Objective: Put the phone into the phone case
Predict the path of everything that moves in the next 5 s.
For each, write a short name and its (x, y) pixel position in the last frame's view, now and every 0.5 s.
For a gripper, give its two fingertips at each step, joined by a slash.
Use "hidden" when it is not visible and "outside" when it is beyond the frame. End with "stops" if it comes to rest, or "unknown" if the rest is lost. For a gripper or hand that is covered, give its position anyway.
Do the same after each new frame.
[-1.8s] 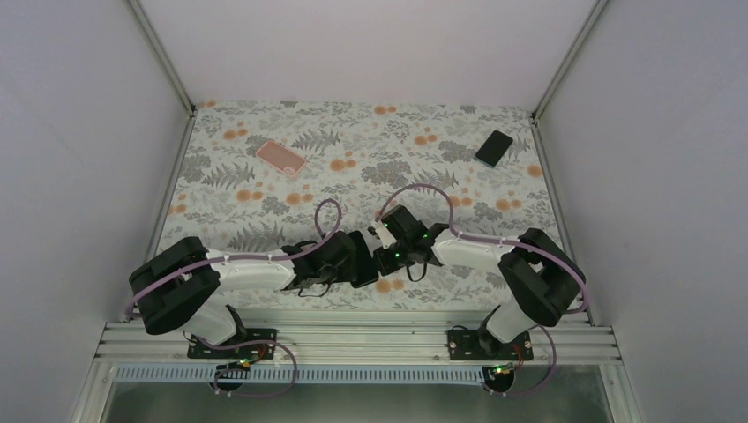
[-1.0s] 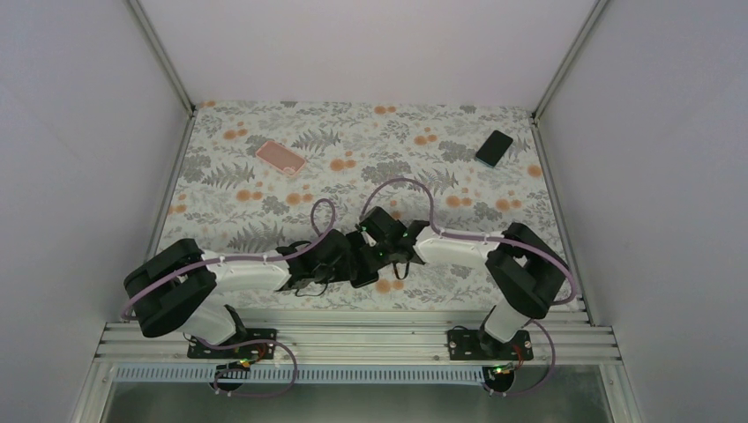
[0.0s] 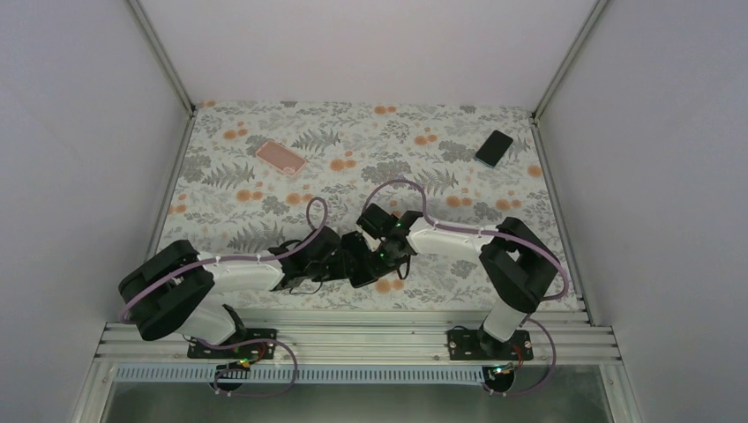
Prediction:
robot's left gripper: (343, 267)/(357, 265) (341, 263)/(355, 261) (341, 262)/(355, 260) (340, 262)/(354, 261) (330, 255)/(344, 253) (324, 251)/(339, 248) (327, 250)/(341, 248) (331, 247)/(345, 246) (331, 247)/(345, 245) (328, 247)/(344, 245) (327, 260)/(344, 259)
robot's right gripper: (373, 275)/(378, 272) (373, 275)/(379, 272) (373, 276)/(380, 273) (372, 274)/(378, 272) (367, 276)/(373, 273) (363, 269)/(371, 265) (357, 245)/(365, 242) (357, 243)/(361, 242) (357, 245)/(360, 244) (353, 240)/(356, 238) (364, 255)/(369, 252)

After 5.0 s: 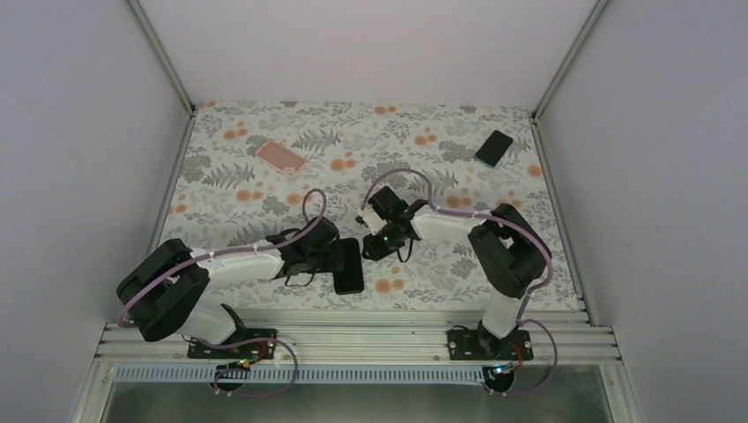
robot's right gripper: (365, 257)/(370, 255) (370, 281)/(377, 278) (363, 287)/(368, 285) (364, 288)/(368, 286) (365, 277)/(374, 271) (365, 245)/(376, 239) (357, 239)/(364, 236) (355, 240)/(359, 238) (358, 241)/(360, 239) (356, 240)/(359, 238) (362, 240)/(365, 238)

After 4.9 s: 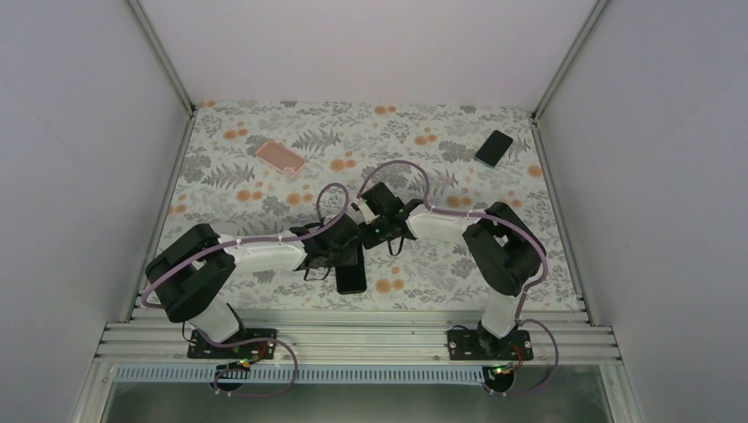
black phone in black case: (349, 265) (349, 265) (349, 265) (349, 265) (349, 265) (347, 265) (354, 265) (409, 255) (426, 251) stops
robot's left gripper: (333, 255)/(354, 253) (332, 255)/(353, 253) (325, 258)/(347, 257) (301, 255)/(331, 249) (271, 260)/(305, 248) (269, 265)/(303, 253) (269, 265)/(303, 253) (269, 266)/(303, 253) (266, 257)/(299, 245) (256, 222)/(286, 205) (261, 180)/(281, 166)
robot's right gripper: (362, 239)/(365, 238) (359, 241)/(362, 240) (370, 250)/(372, 249) (354, 256)/(377, 244) (342, 272)/(372, 257) (329, 270)/(360, 253) (341, 266)/(367, 252) (402, 250)/(429, 246) (412, 243)/(439, 243) (405, 219)/(438, 219) (409, 221)/(442, 219)

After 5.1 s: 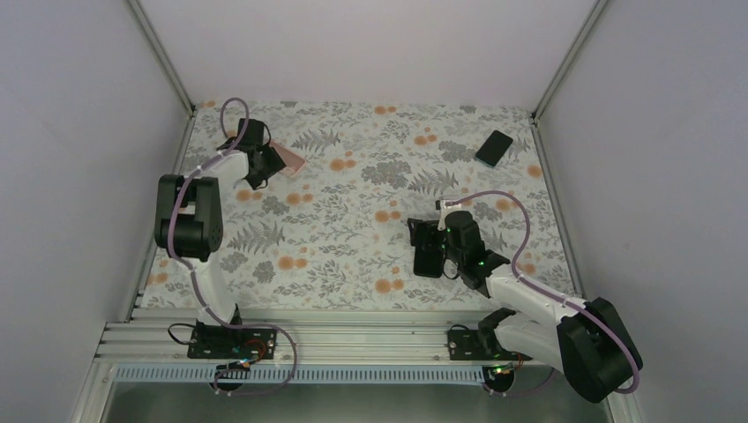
pink phone case: (280, 158) (280, 159) (280, 165) (286, 189) (311, 213) (348, 238) (359, 251) (362, 254) (363, 252) stops
robot's left gripper: (263, 176)/(279, 164) (268, 170)/(276, 164) (270, 173)/(272, 172) (272, 189)/(274, 189) (299, 216)/(300, 216) (336, 232)/(337, 232) (350, 241)/(351, 242) (352, 243)/(353, 244) (339, 235)/(348, 245) (275, 185)/(317, 196) (225, 192)/(269, 187)
robot's right gripper: (410, 219)/(443, 217) (412, 216)/(445, 215) (412, 216)/(445, 215) (408, 218)/(441, 215) (397, 227)/(425, 220) (386, 240)/(409, 230) (375, 236)/(391, 226) (373, 244)/(377, 242) (373, 242)/(373, 242) (377, 239)/(378, 239) (375, 246)/(376, 247)

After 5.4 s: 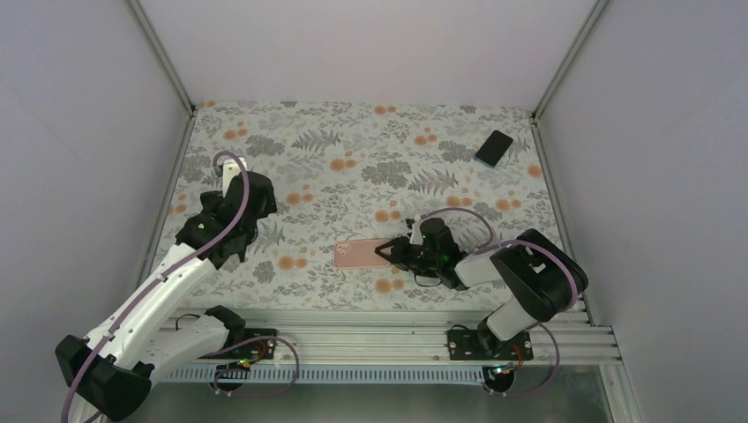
teal-edged phone with black screen: (493, 147) (493, 147) (493, 147) (493, 147) (493, 147) (493, 147) (493, 147) (493, 149) (483, 173) (467, 185) (439, 196)
robot's left gripper: (217, 193)/(260, 185) (210, 194)/(253, 184) (203, 189)/(249, 179) (196, 182)/(243, 173) (204, 184)/(250, 177) (205, 183)/(250, 177) (209, 182)/(254, 177) (214, 181)/(258, 178) (222, 181)/(265, 177) (249, 189)/(285, 183) (291, 206)/(321, 203)
robot's right gripper: (376, 250)/(380, 253) (378, 251)/(393, 257) (402, 209)/(433, 215) (459, 159)/(490, 174) (492, 137)/(520, 156) (489, 138)/(516, 153) (487, 142)/(513, 155) (490, 145)/(509, 155) (477, 165)/(497, 177) (459, 177)/(477, 189) (430, 188)/(446, 200)

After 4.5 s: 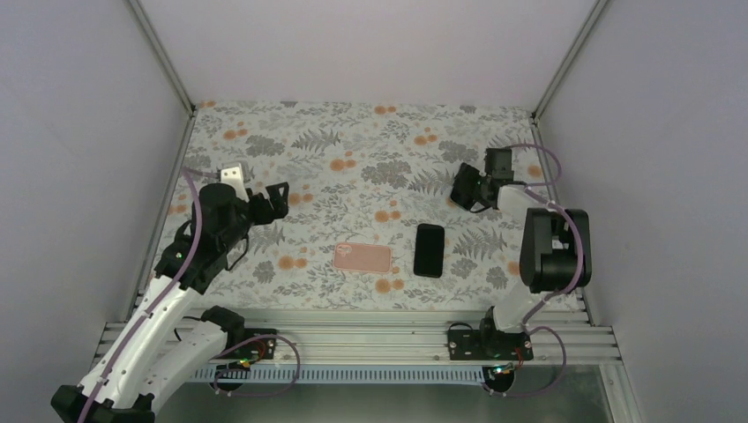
teal-edged phone with black screen: (466, 186) (437, 196) (420, 195) (416, 195) (413, 196) (412, 196) (410, 200) (397, 201) (377, 198) (372, 212) (373, 224)
robot's left gripper: (251, 190)/(286, 184) (293, 207)/(323, 203) (334, 218)/(368, 220) (365, 210)/(401, 219) (385, 210)/(415, 220) (394, 208)/(418, 216) (397, 209)/(408, 214) (388, 213)/(392, 215) (367, 204)/(370, 205) (354, 216)/(356, 218) (361, 228)/(362, 231)
robot's right gripper: (458, 177)/(476, 189) (428, 188)/(445, 200) (413, 188)/(427, 199) (411, 189)/(422, 201) (409, 190)/(419, 202) (409, 190)/(417, 202) (407, 195)/(415, 207) (406, 197)/(417, 209) (405, 192)/(425, 195) (395, 208)/(410, 192) (388, 226)/(391, 209)

